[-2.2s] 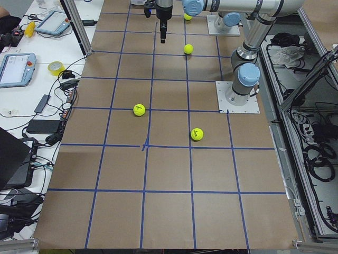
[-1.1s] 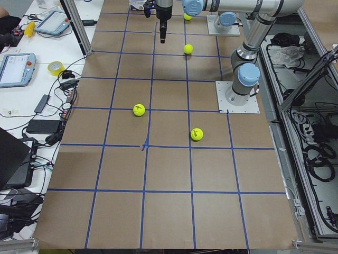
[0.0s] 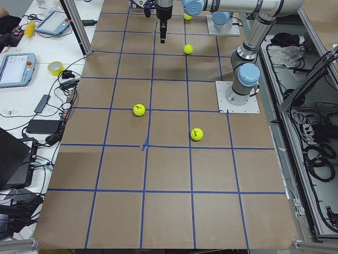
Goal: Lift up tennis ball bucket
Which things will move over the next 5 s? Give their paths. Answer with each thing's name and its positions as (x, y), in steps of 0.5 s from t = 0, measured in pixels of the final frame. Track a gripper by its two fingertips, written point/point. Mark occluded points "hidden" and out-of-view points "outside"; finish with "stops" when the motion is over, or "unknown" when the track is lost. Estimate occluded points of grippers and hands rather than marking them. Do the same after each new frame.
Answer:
clear tennis ball can with white label: (139, 3) (139, 3) (138, 2) (138, 2) (137, 1) (134, 3) (132, 11) (134, 26) (135, 41) (136, 53) (134, 55)
right gripper: (163, 43)/(163, 39) (162, 43)/(162, 39) (162, 43)/(162, 39) (162, 43)/(162, 39) (161, 42)/(161, 39) (160, 43)/(160, 40) (158, 44)/(159, 41) (158, 45)/(158, 41) (157, 46)/(158, 42) (157, 48)/(157, 44) (156, 52)/(156, 48)

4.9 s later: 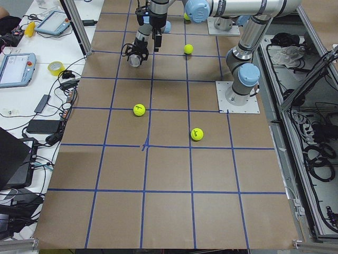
clear tennis ball can with white label: (134, 55) (134, 55) (134, 55) (134, 55) (134, 55) (134, 55) (134, 55) (133, 55) (128, 53) (123, 52) (123, 52)
left gripper: (128, 61)/(141, 63) (121, 33)/(134, 36) (117, 14)/(129, 17) outside outside outside outside outside outside outside outside
right gripper: (156, 51)/(157, 47) (153, 55)/(153, 50) (148, 59)/(148, 54) (141, 63)/(141, 58) (134, 67)/(134, 62) (133, 68)/(133, 63) (133, 67)/(134, 63) (132, 65)/(133, 61) (127, 57)/(127, 54) (123, 50)/(122, 47) (122, 45)/(122, 42)

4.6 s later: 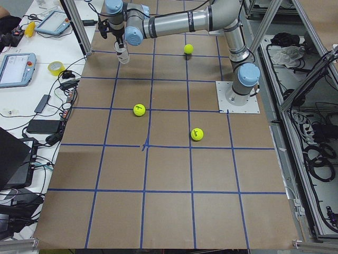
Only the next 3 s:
clear tennis ball can with white label: (122, 52) (124, 52) (127, 53) (130, 54) stops
right gripper: (121, 48)/(121, 45) (122, 43)/(122, 41) (125, 43)/(125, 40) (127, 43)/(127, 40) (131, 43)/(131, 40) (137, 42)/(137, 39) (142, 41)/(143, 38)

